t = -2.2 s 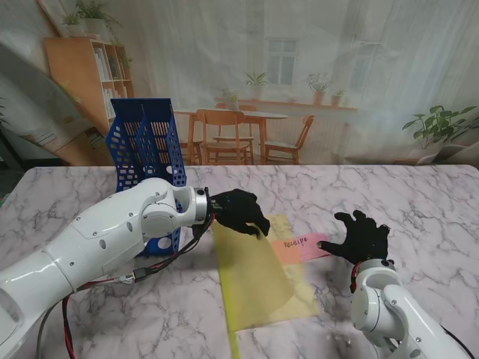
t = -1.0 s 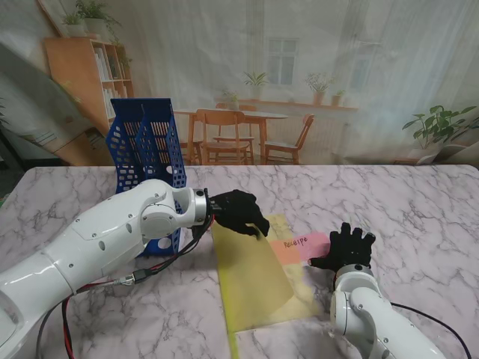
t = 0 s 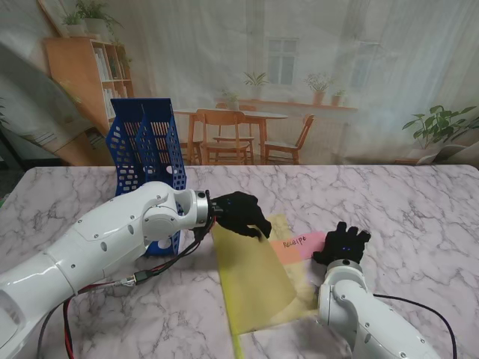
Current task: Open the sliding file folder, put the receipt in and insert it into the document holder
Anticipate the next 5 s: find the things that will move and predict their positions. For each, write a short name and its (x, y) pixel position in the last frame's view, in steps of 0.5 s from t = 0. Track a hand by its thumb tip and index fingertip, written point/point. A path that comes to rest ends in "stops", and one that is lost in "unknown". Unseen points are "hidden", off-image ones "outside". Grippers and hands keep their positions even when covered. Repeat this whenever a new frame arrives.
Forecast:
pink paper receipt: (301, 248) (301, 248) (306, 246) (316, 241) (329, 228) (329, 227) (313, 238) (300, 244) (283, 253) (275, 254) (275, 249)
right hand: (314, 256)/(330, 233) (307, 253)/(329, 233) (316, 253)/(330, 232) (328, 249)/(337, 228) (341, 236)/(350, 217) (338, 236)/(348, 219) (318, 245)/(327, 229) (311, 245)/(320, 231) (297, 253)/(305, 238) (290, 255)/(299, 239) (293, 248)/(302, 234)

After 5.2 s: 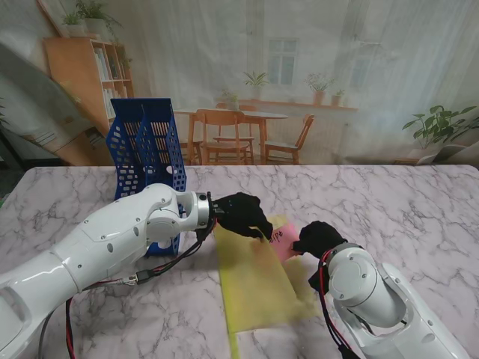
yellow sliding file folder: (262, 272) (262, 272) (262, 272) (261, 273) (262, 272) (261, 272) (261, 272) (264, 272) (270, 270) (275, 269) (277, 267)
pink paper receipt: (275, 248) (267, 263) (260, 265) (254, 263) (255, 258) (251, 262) (251, 261) (254, 261) (257, 261) (260, 260) (262, 257)
left hand: (262, 237)/(270, 239) (262, 237)/(270, 239) (263, 237)/(271, 238) (263, 236)/(272, 238) (264, 236)/(272, 237) (265, 235)/(274, 236) (265, 234)/(274, 235) (264, 233)/(272, 236) (261, 232)/(269, 235) (258, 228)/(266, 232) (258, 227)/(266, 230)
right hand: (293, 246)/(303, 232) (284, 258)/(292, 243) (278, 256)/(284, 242) (273, 252)/(277, 241) (274, 251)/(280, 240) (270, 257)/(276, 244) (266, 258)/(278, 247) (280, 243)/(297, 235) (307, 218)/(322, 214) (316, 210)/(334, 209) (312, 216)/(328, 221)

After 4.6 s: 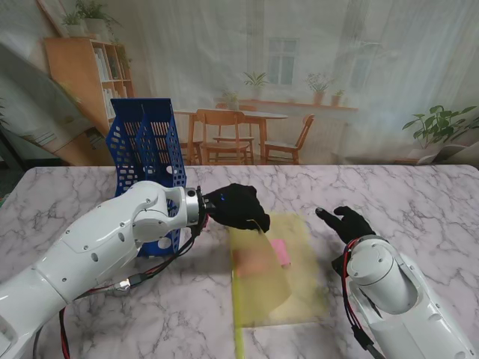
yellow sliding file folder: (276, 268) (278, 267) (278, 266) (276, 265) (275, 263) (274, 262) (273, 261) (274, 261) (278, 259) (289, 247) (301, 222)
pink paper receipt: (261, 259) (262, 257) (262, 255) (261, 257) (260, 259) (258, 260) (260, 260) (262, 259) (266, 261) (277, 250) (289, 224)
left hand: (257, 227)/(266, 231) (258, 226)/(266, 230) (260, 226)/(268, 231) (266, 230)/(274, 234) (274, 235)/(282, 237) (278, 236)/(286, 237) (279, 236)/(289, 237) (283, 235)/(293, 234) (286, 234)/(301, 228) (282, 217)/(301, 202) (262, 212)/(267, 201)
right hand: (317, 211)/(335, 211) (310, 218)/(326, 224) (302, 219)/(316, 231) (299, 215)/(303, 234) (299, 212)/(296, 237) (289, 223)/(295, 234) (284, 238)/(295, 234) (286, 243)/(297, 233) (295, 241)/(304, 229) (306, 230)/(314, 218) (320, 211)/(327, 200)

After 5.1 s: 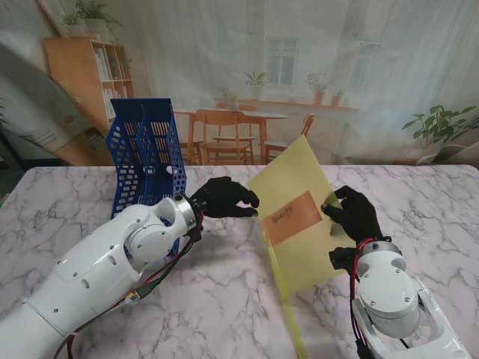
yellow sliding file folder: (302, 217) (303, 194) (301, 190) (301, 184) (308, 178) (316, 180) (320, 186) (315, 188) (318, 184) (323, 182) (318, 188)
pink paper receipt: (291, 218) (292, 195) (289, 193) (288, 190) (293, 184) (297, 185) (299, 191) (295, 193) (298, 190) (302, 187) (298, 192)
left hand: (257, 214)/(257, 205) (261, 225)/(259, 215) (272, 219)/(265, 213) (276, 208)/(269, 202) (271, 198)/(264, 190) (269, 196)/(263, 187) (272, 197)/(266, 188) (271, 200)/(263, 192) (265, 206)/(262, 197) (264, 212)/(262, 203) (263, 211)/(261, 202)
right hand: (323, 207)/(330, 196) (329, 186)/(337, 177) (329, 186)/(336, 176) (327, 190)/(335, 178) (335, 195)/(344, 183) (335, 200)/(347, 188) (323, 208)/(343, 191) (322, 202)/(339, 184) (326, 198)/(344, 180) (329, 196)/(348, 179) (326, 201)/(343, 183)

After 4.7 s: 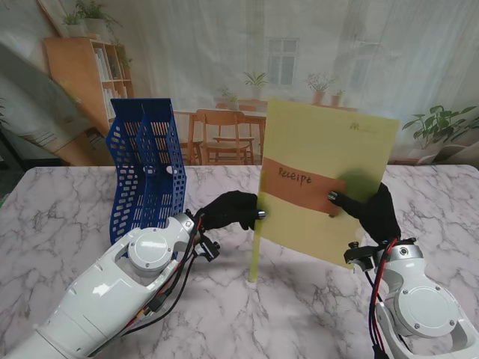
yellow sliding file folder: (323, 182) (315, 191) (311, 194) (307, 194) (312, 191) (319, 187) (324, 184) (325, 183) (323, 184) (316, 193) (310, 200)
pink paper receipt: (302, 187) (296, 195) (293, 198) (290, 196) (294, 193) (300, 189) (303, 187) (304, 186) (304, 188) (297, 196) (293, 202)
left hand: (265, 215)/(263, 205) (262, 210)/(260, 201) (261, 198)/(259, 190) (262, 185)/(259, 176) (261, 192)/(259, 183) (259, 205)/(260, 197) (258, 214)/(260, 205) (259, 215)/(260, 207) (259, 216)/(259, 207) (260, 212)/(259, 203) (261, 209)/(259, 200)
right hand: (329, 196)/(348, 179) (324, 204)/(340, 186) (319, 210)/(336, 190) (316, 216)/(335, 195) (320, 212)/(340, 193) (327, 206)/(347, 189) (331, 203)/(352, 187) (331, 204)/(352, 188) (329, 207)/(349, 190) (323, 216)/(343, 196) (320, 221)/(339, 200)

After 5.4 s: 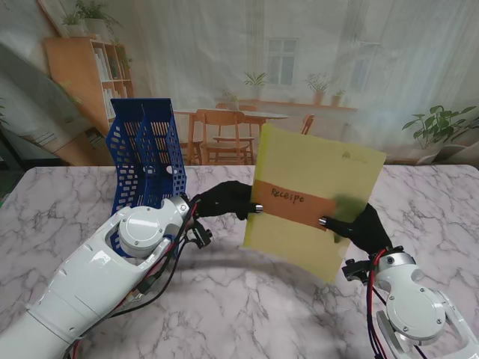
yellow sliding file folder: (309, 202) (304, 206) (300, 204) (297, 193) (270, 161) (224, 123) (145, 98) (83, 88) (51, 96) (62, 115) (60, 114)
pink paper receipt: (293, 204) (288, 209) (284, 208) (282, 200) (257, 173) (215, 140) (145, 118) (91, 113) (61, 122) (70, 136) (70, 135)
left hand: (262, 208)/(260, 199) (270, 206)/(265, 197) (273, 202)/(266, 195) (273, 196)/(264, 190) (248, 174)/(237, 167) (205, 145)/(192, 140) (134, 129)/(121, 126) (79, 128)/(66, 127) (52, 137)/(39, 138) (65, 147)/(53, 150) (66, 147)/(54, 151)
right hand: (320, 221)/(338, 201) (317, 220)/(335, 200) (315, 216)/(333, 196) (314, 209)/(330, 190) (322, 197)/(330, 174) (333, 192)/(343, 166) (333, 192)/(343, 168) (332, 193)/(342, 169) (331, 193)/(341, 170) stops

